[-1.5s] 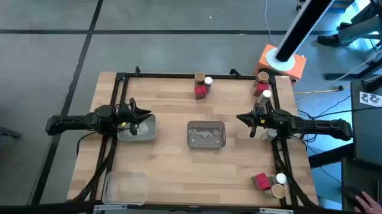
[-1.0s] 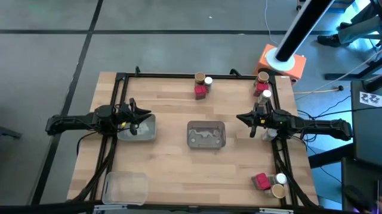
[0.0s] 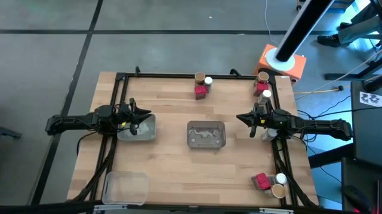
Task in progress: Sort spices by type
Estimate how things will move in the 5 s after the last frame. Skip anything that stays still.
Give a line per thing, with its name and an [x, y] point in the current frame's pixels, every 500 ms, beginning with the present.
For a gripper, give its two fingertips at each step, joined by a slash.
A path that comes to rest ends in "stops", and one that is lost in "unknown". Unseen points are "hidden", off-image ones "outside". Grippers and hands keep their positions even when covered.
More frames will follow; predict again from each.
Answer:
white-lidded spice jar: [269, 135] [269, 135] [269, 135] [268, 135] [266, 134] [259, 133] [248, 133] [248, 133] [248, 133] [248, 133] hidden
robot's left gripper: [151, 112]/[151, 114] [151, 111]/[151, 114] [149, 107]/[150, 109] [136, 95]/[137, 98] [126, 97]/[128, 100] [150, 89]/[152, 92] [152, 85]/[153, 88] stops
robot's right gripper: [236, 116]/[236, 116] [236, 116]/[236, 116] [244, 98]/[244, 98] [250, 83]/[251, 83] [262, 72]/[263, 72] [258, 68]/[258, 68] [259, 88]/[260, 88] [256, 104]/[256, 104] [252, 122]/[252, 121] [248, 129]/[255, 122] [246, 128]/[256, 118]

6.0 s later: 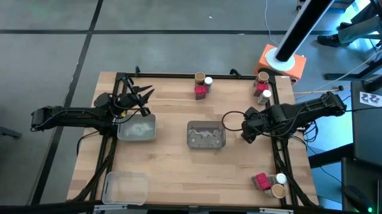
robot's right gripper: [247, 132]/[257, 122] [249, 134]/[259, 125] [246, 135]/[255, 126] [247, 136]/[253, 130] [244, 136]/[249, 130] [240, 132]/[245, 126] [229, 133]/[232, 125] [215, 141]/[218, 133] [204, 139]/[205, 131] [199, 134]/[200, 126] [196, 135]/[197, 127]

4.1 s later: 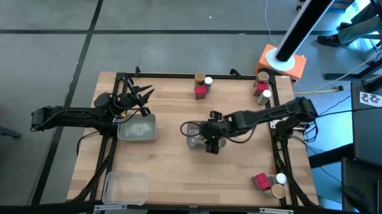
robot's right gripper: [203, 138]/[205, 129] [199, 134]/[200, 126] [196, 135]/[196, 127] [195, 137]/[195, 129] [193, 137]/[194, 127] [193, 136]/[194, 126] [206, 129]/[207, 118] [229, 106]/[235, 95] [248, 89]/[258, 82] [255, 81]/[266, 76] [253, 84]/[266, 75]

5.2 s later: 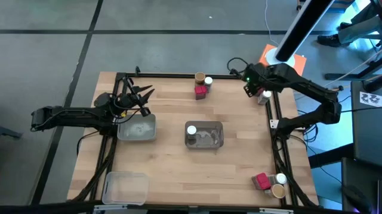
white-lidded spice jar: [264, 97] [264, 97] [264, 97] [264, 97] [264, 97] [264, 97] [264, 97] [262, 98] [259, 99] [255, 99] [254, 100]
robot's right gripper: [254, 85]/[269, 77] [255, 83]/[269, 76] [255, 85]/[268, 80] [262, 95]/[274, 90] [260, 98]/[273, 93] [261, 95]/[273, 91] [260, 94]/[272, 90] [259, 98]/[271, 95] [250, 100]/[261, 97] [249, 102]/[258, 98] [249, 102]/[256, 98]

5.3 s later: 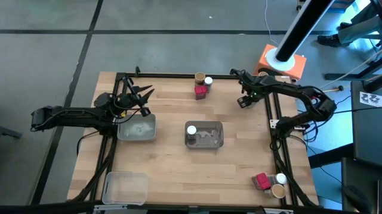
white-lidded spice jar: [254, 100] hidden hidden hidden [205, 131] hidden hidden hidden [202, 134] stops
robot's left gripper: [153, 86]/[154, 89] [153, 86]/[154, 89] [153, 86]/[154, 89] [153, 86]/[154, 89] [153, 86]/[154, 89] [153, 86]/[154, 89] [153, 86]/[154, 89] [153, 86]/[154, 89] [153, 86]/[154, 89] [153, 86]/[155, 89] [163, 84]/[167, 92]
robot's right gripper: [248, 102]/[254, 99] [239, 100]/[245, 97] [224, 102]/[229, 97] [213, 116]/[215, 108] [207, 129]/[208, 121] [203, 135]/[204, 127] [201, 137]/[203, 130] [199, 136]/[201, 128] [203, 136]/[205, 126] [210, 132]/[212, 122] [219, 120]/[222, 110]

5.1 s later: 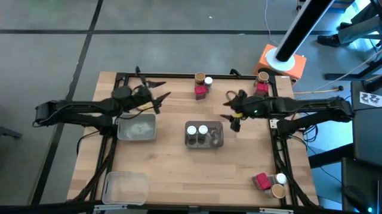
red-lidded spice jar: [201, 92] [201, 92] [201, 92] [201, 92] [201, 92] [201, 92] [201, 92] [201, 92] [201, 93] [196, 95] [191, 99]
robot's left gripper: [167, 82]/[172, 92] [174, 81]/[178, 90] [182, 82]/[187, 91] [193, 85]/[197, 94] [196, 85]/[199, 93] [197, 83]/[200, 91] [197, 84]/[200, 93] [198, 86]/[201, 94] [199, 88]/[200, 95] [196, 86]/[199, 92] [188, 92]/[191, 100]
robot's right gripper: [220, 115]/[223, 104] [218, 97]/[221, 86] [218, 99]/[219, 87] [219, 96]/[221, 85] [219, 100]/[221, 89] stops

